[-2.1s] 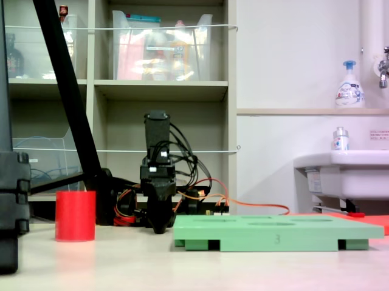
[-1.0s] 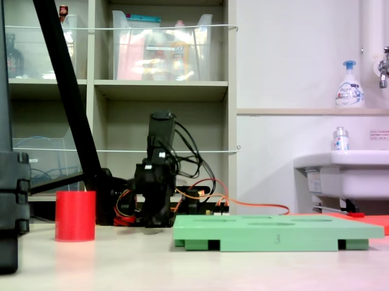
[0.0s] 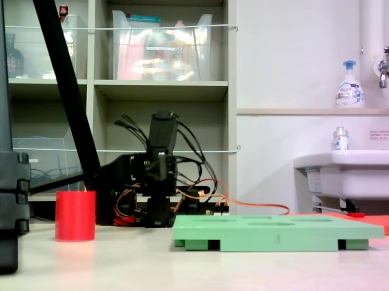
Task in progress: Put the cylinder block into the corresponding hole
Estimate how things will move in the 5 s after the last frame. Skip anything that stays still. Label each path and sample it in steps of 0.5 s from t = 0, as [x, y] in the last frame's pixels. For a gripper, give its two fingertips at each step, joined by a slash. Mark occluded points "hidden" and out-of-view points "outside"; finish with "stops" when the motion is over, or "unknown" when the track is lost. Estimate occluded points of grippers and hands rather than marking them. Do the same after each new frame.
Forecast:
red cylinder block: [75, 216] [75, 216] [78, 216] [80, 217] [77, 217] [74, 218] [89, 197] [108, 170] [158, 160] [244, 168] [276, 182]
black robot gripper: [99, 174]/[95, 173] [112, 179]/[86, 177] [108, 190]/[76, 188] [99, 202]/[67, 199] [91, 205]/[63, 202] [84, 207]/[59, 204] [99, 187]/[70, 187] [120, 160]/[86, 164] [174, 151]/[137, 155] [267, 162]/[229, 162] [300, 175]/[264, 175]

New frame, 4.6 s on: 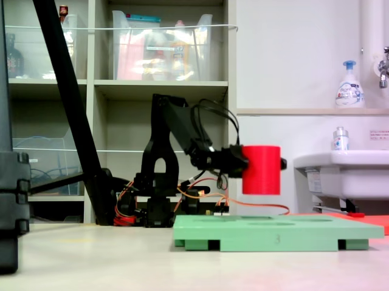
red cylinder block: [261, 170] [279, 184] [297, 199] [312, 211] [311, 214] stops
black robot gripper: [285, 164]/[247, 163] [304, 178]/[268, 178] [323, 192]/[288, 194] [332, 196]/[301, 199] [302, 159]/[287, 161] [266, 139]/[263, 141] [203, 187]/[200, 187] [145, 233]/[143, 231] [158, 233]/[157, 232] stops

